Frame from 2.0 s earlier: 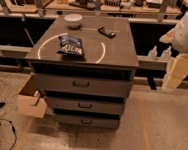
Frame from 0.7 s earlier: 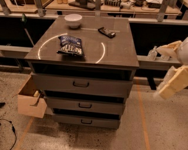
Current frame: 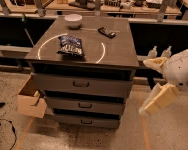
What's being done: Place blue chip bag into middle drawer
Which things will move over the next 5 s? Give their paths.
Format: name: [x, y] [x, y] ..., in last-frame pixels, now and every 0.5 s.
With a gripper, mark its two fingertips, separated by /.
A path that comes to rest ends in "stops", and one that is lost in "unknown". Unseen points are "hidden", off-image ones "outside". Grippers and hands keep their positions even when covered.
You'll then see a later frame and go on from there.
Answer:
robot gripper: [145, 62]/[141, 112] [130, 77]/[126, 129] [125, 82]/[120, 134] [123, 88]/[113, 135] [115, 93]/[107, 137] [110, 98]/[104, 140] [108, 101]/[101, 142] [105, 101]/[100, 142] [103, 102]/[98, 140] [102, 104]/[96, 140] [101, 104]/[94, 138]

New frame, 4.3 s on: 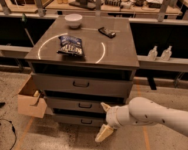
robot gripper: [102, 103]/[97, 140] [101, 104]/[95, 139] [100, 104]/[93, 137] [99, 103]/[92, 135] [100, 101]/[92, 131] [100, 97]/[93, 125] [102, 96]/[94, 123] [101, 96]/[94, 122] [98, 99]/[93, 118] [97, 100]/[93, 112] [96, 103]/[94, 110]

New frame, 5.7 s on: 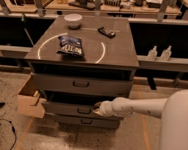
robot gripper: [95, 105]/[94, 111] [95, 107]/[94, 113] [95, 109]/[94, 113] [95, 110]/[94, 113] [97, 110]/[95, 115] [98, 109]/[96, 115] [98, 110]/[98, 112] [97, 109]/[97, 111] [97, 107]/[96, 109] stops

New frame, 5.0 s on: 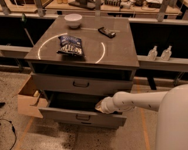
grey middle drawer: [83, 110] [82, 111] [82, 111] [82, 112] [82, 112] [82, 113] [82, 113] [82, 113] [82, 113] [82, 114] [81, 115]
robot gripper: [96, 106]/[95, 108] [95, 108]/[95, 110] [95, 110]/[94, 112] [94, 111]/[94, 113] [94, 111]/[93, 113] [94, 112]/[93, 113] [94, 112]/[93, 113] [94, 112]/[93, 114] [93, 114]/[93, 115] [93, 115]/[93, 117] [93, 118]/[93, 120]

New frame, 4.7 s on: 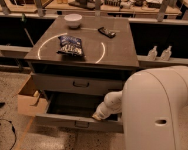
grey middle drawer: [82, 114] [81, 115] [81, 117] [81, 118] [80, 119] [80, 120] stops
robot gripper: [93, 116]/[93, 117] [94, 120]/[93, 121] [94, 123]/[94, 125] [95, 126]/[95, 127] [95, 127]/[95, 128] [95, 127]/[95, 128] [95, 126]/[95, 128] [92, 119]/[92, 120] [87, 113]/[87, 115] [92, 108]/[92, 110] [98, 103]/[98, 104]

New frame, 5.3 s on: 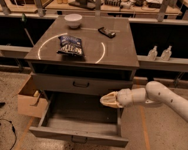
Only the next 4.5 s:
robot gripper: [101, 100]/[101, 101] [103, 94]/[103, 96] [105, 88]/[105, 90] [107, 80]/[107, 82] [108, 69]/[108, 71] [107, 60]/[107, 61] [104, 52]/[104, 54] [106, 48]/[103, 54] [110, 39]/[99, 58] [112, 33]/[95, 59]

